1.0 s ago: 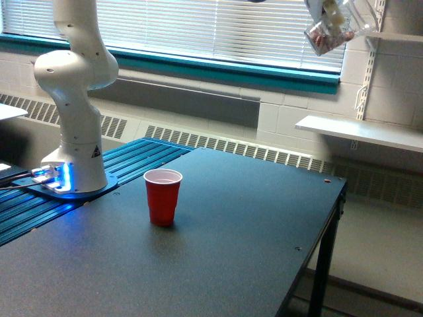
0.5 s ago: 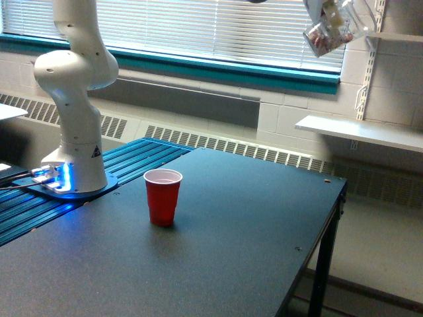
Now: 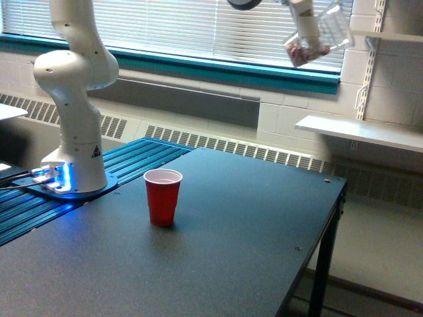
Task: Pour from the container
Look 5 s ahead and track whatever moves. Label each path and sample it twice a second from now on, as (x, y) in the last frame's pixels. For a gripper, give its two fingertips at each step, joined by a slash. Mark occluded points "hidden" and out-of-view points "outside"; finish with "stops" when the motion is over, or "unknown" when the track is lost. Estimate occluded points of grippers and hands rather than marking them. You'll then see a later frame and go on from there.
clear plastic pitcher: (319, 34) (285, 50) (253, 72) (230, 91) (212, 106) (190, 114) (165, 117) (148, 117) (130, 117) (122, 121) (127, 135)
reddish beans: (306, 54) (272, 67) (241, 88) (219, 106) (200, 118) (178, 125) (154, 128) (136, 127) (119, 126) (111, 130) (116, 142)
robot gripper: (312, 40)/(313, 45) (281, 55)/(284, 56) (245, 76)/(257, 78) (218, 99)/(235, 94) (197, 115)/(215, 108) (176, 124)/(193, 116) (152, 126)/(169, 119) (137, 125)/(151, 119) (122, 123)/(133, 119) (116, 127)/(123, 123) (126, 141)/(124, 134)

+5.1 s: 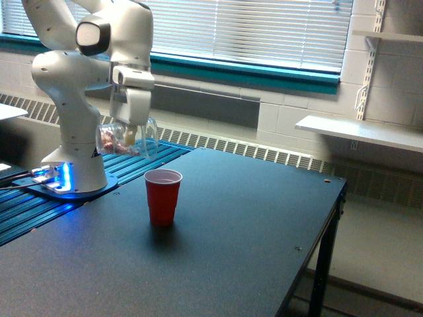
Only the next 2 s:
clear plastic pitcher: (128, 138) (133, 149) (138, 154) stops
reddish beans: (118, 145) (124, 155) (147, 170) (171, 207) hidden
red plastic cup: (163, 197) (163, 197) (163, 197) (173, 194) (173, 194)
robot gripper: (129, 144)/(124, 137) (139, 153)/(127, 145) (145, 157)/(128, 151) stops

